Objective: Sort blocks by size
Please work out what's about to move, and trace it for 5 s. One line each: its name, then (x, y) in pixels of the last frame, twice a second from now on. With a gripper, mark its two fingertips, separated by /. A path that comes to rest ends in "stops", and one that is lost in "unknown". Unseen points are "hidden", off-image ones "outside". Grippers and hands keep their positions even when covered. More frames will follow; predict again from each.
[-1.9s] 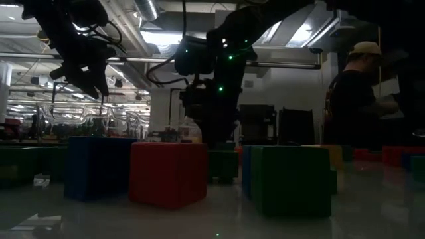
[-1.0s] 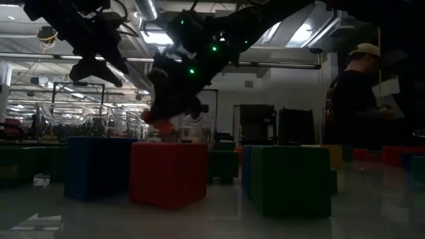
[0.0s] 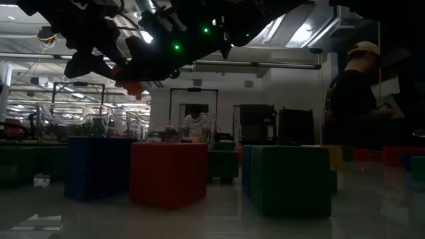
red studded block: (128, 82) (126, 76) (128, 77) (107, 101) (86, 124) (71, 139) (68, 141) stops
small dark green block: (224, 147) (224, 147) (224, 147) (224, 147) (224, 147) (224, 147) (224, 147) (212, 134) (185, 108) (182, 104) hidden
robot's left gripper: (117, 79)/(124, 68) (121, 77)/(127, 68) (122, 76)/(125, 71) (118, 80)/(122, 77) (97, 87)/(103, 87) (96, 91)/(104, 91) (98, 93)/(106, 92) (100, 94)/(107, 92) (120, 81)/(126, 76) (114, 78)/(116, 70) (94, 88)/(89, 76)
robot's right gripper: (117, 71)/(125, 72) (115, 66)/(123, 68) (112, 64)/(126, 67) (157, 68)/(169, 71) (219, 101)/(225, 105) (215, 120)/(226, 120) (223, 151)/(230, 148) (219, 146)/(223, 144) (176, 96)/(181, 94) (177, 97)/(183, 97) (178, 99)/(186, 100)

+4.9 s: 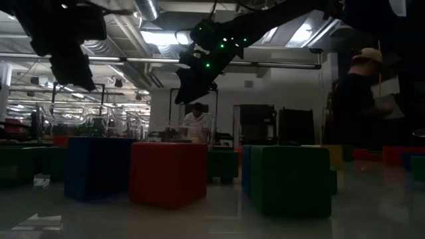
robot's left gripper: (94, 89)/(91, 78) (80, 115)/(70, 104) (101, 131)/(91, 126) (100, 158)/(90, 160) (102, 161)/(95, 164) (112, 140)/(109, 139) (117, 88)/(119, 85) (97, 90)/(105, 90) (91, 98)/(103, 99) (93, 99)/(105, 99) (94, 102)/(106, 102)
robot's right gripper: (177, 98)/(185, 98) (179, 98)/(187, 100) (179, 83)/(186, 86) (174, 79)/(180, 83) (186, 72)/(186, 78) (184, 65)/(194, 74) (137, 80)/(158, 90) (119, 91)/(147, 101) (115, 122)/(145, 127) (113, 143)/(144, 144) (124, 158)/(143, 156)

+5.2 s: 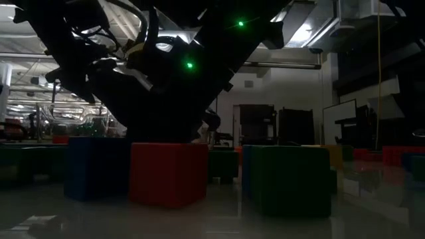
red studded block: hidden hidden (138, 87) (123, 66) (123, 63) (122, 73) (112, 86) (110, 116) hidden hidden hidden
robot's left gripper: (95, 103)/(107, 103) (123, 94)/(129, 82) (117, 87)/(120, 70) (123, 75)/(123, 55) (128, 67)/(128, 60) (132, 78)/(133, 73) (112, 90)/(116, 89) (114, 90)/(123, 88) (111, 90)/(109, 79) (94, 127)/(88, 122) (94, 151)/(89, 150)
robot's right gripper: (124, 159)/(141, 157) (139, 114)/(151, 110) (131, 81)/(142, 77) (115, 57)/(127, 54) (118, 56)/(130, 53) (125, 57)/(146, 48) (164, 79)/(179, 68) (190, 107)/(199, 101) (186, 109)/(196, 109) (183, 111)/(193, 110) (183, 111)/(193, 110)

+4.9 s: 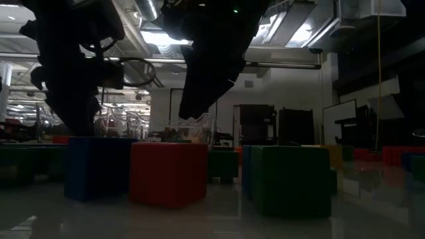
flat dark block: hidden hidden hidden (128, 93) (121, 88) hidden hidden hidden hidden hidden hidden
long dark blue block: hidden hidden hidden hidden hidden hidden hidden (135, 96) (129, 82) (121, 63) (118, 58)
robot's left gripper: (94, 147)/(90, 145) (91, 160)/(88, 162) (111, 133)/(111, 132) (125, 91)/(128, 91) (109, 95)/(114, 95) (100, 98)/(111, 99) (111, 101)/(119, 97) (124, 85)/(130, 74) (117, 74)/(121, 58) (112, 67)/(113, 48) (113, 62)/(114, 52)
robot's right gripper: (183, 111)/(193, 111) (183, 111)/(193, 111) (181, 113)/(193, 113) (177, 145)/(190, 139) (178, 162)/(191, 156) (180, 165)/(189, 161) (169, 160)/(175, 158) (142, 120)/(149, 119) (123, 70)/(131, 70) (115, 54)/(124, 53) (114, 51)/(123, 51)

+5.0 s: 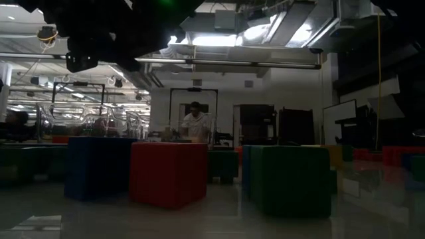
long dark blue block: (118, 58) (120, 61) (125, 72) (122, 80) (109, 89) (104, 94) hidden hidden hidden hidden hidden
robot's left gripper: (113, 62)/(114, 52) (114, 61)/(114, 57) (121, 71)/(122, 68) (121, 77)/(123, 77) (103, 90)/(106, 90) (99, 92)/(105, 93) (98, 95)/(106, 95) stops
robot's right gripper: (114, 51)/(123, 51) (116, 55)/(126, 54) (127, 55)/(143, 53) (215, 78)/(216, 72) (259, 96)/(255, 89) (281, 135)/(277, 130) (269, 146)/(270, 142) (272, 153)/(275, 149) (267, 148)/(269, 145) (259, 142)/(261, 140) (262, 146)/(267, 141)

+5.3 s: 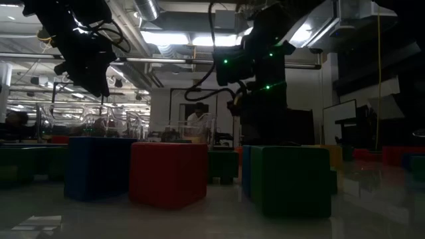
red studded block: (250, 153) (250, 145) (181, 105) (159, 79) (163, 86) (168, 91) (169, 92) (160, 85) (118, 91) (96, 97) (94, 98)
robot's left gripper: (100, 96)/(107, 96) (116, 92)/(122, 88) (124, 83)/(131, 72) (137, 73)/(143, 60) (154, 86)/(161, 73) (165, 97)/(172, 86) (166, 96)/(170, 89) (157, 88)/(160, 83) (112, 93)/(117, 91) (92, 97)/(97, 97) (90, 97)/(95, 98)
robot's right gripper: (272, 158)/(276, 153) (248, 146)/(252, 145) (175, 102)/(180, 105) (155, 80)/(161, 82) (160, 87)/(166, 89) (164, 92)/(169, 93) (165, 92)/(171, 93) (186, 105)/(198, 106) (208, 134)/(224, 133) (229, 140)/(247, 138) (233, 140)/(253, 139)

